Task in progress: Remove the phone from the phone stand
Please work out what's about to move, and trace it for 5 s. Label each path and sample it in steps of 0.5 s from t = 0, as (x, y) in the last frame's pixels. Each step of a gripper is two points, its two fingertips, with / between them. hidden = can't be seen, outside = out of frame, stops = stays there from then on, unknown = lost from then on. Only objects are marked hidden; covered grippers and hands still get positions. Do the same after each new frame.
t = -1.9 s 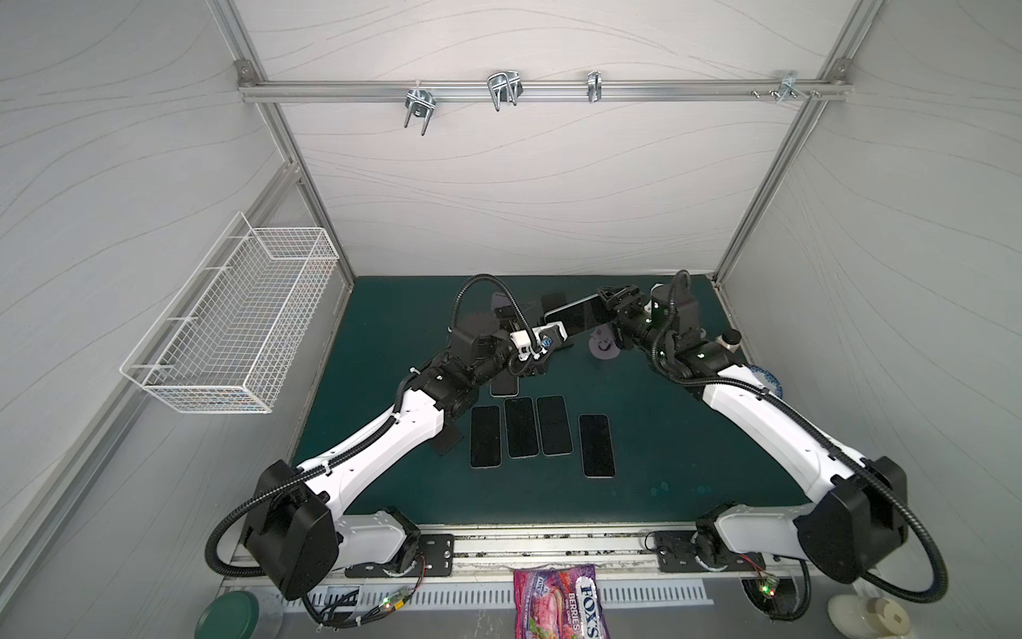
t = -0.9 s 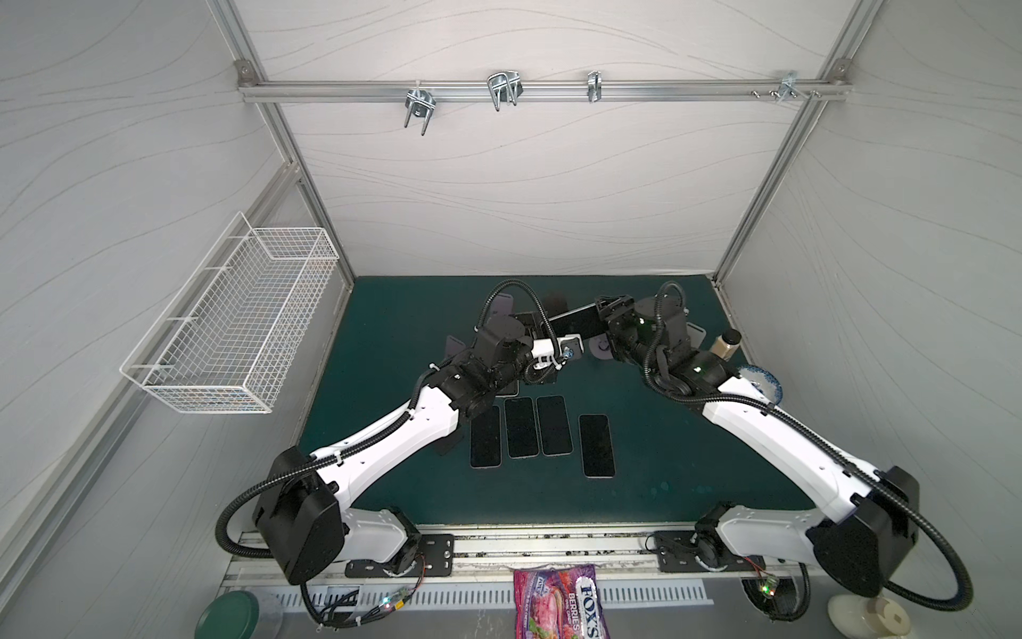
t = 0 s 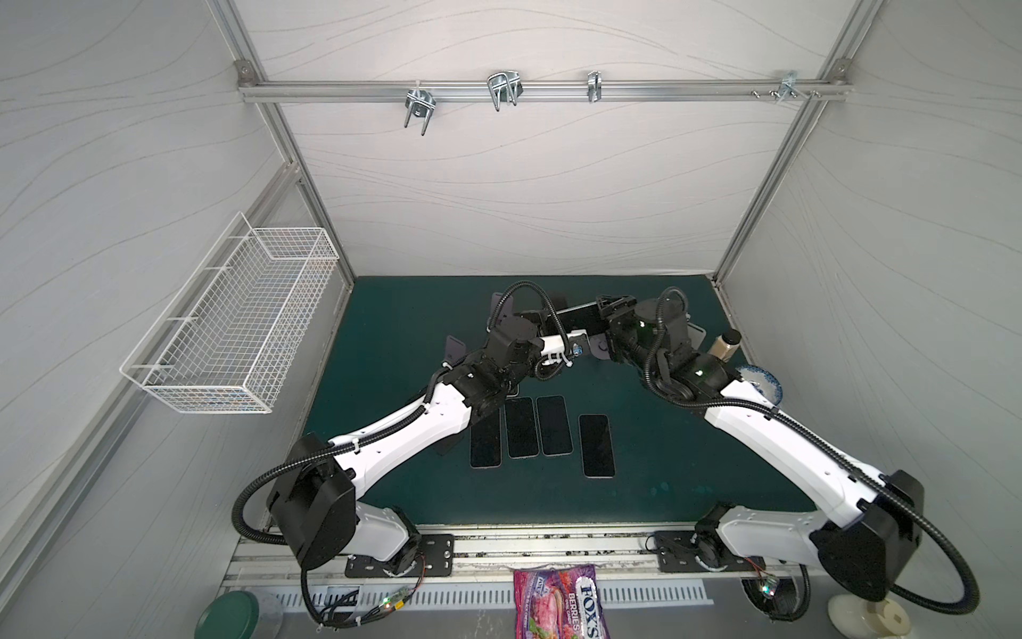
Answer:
black smartphone: (573, 321) (570, 323) (572, 324) (574, 324) (558, 342) (554, 354) (564, 360) stops
left gripper: (562, 355)/(552, 339) (562, 355)/(553, 339) (563, 355)/(554, 339) (564, 355)/(554, 339) (555, 364)/(546, 348) (551, 370)/(543, 355) (554, 371)/(546, 357) (554, 372)/(546, 358) (555, 377)/(550, 360) stops
right gripper: (597, 300)/(604, 326) (594, 302)/(601, 328) (596, 304)/(603, 329) (598, 303)/(604, 329) (631, 296)/(636, 323) (644, 299)/(653, 324) (631, 310)/(643, 334) (621, 322)/(635, 342) (608, 333)/(622, 349) stops

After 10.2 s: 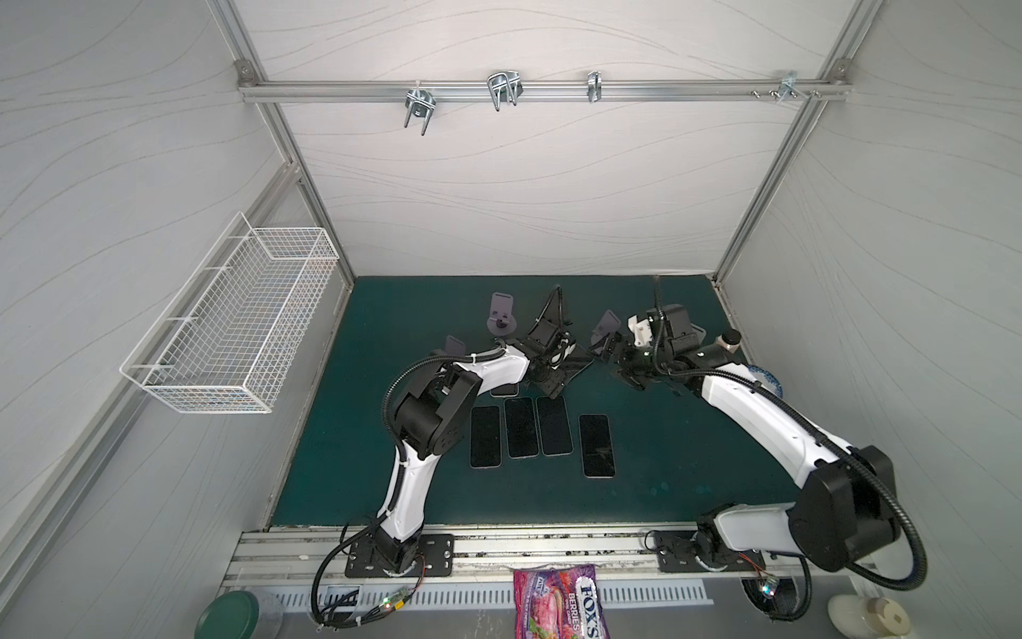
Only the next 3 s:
left gripper: (556, 393)/(549, 375) (549, 370)/(540, 362) (477, 386)/(464, 381) (437, 402)/(419, 400) (436, 388)/(416, 389) (435, 381)/(414, 384) (433, 378)/(413, 381)
right gripper: (592, 348)/(605, 361) (602, 340)/(615, 354) (634, 357)/(639, 373) (638, 371)/(641, 390) (643, 365)/(644, 384) stops

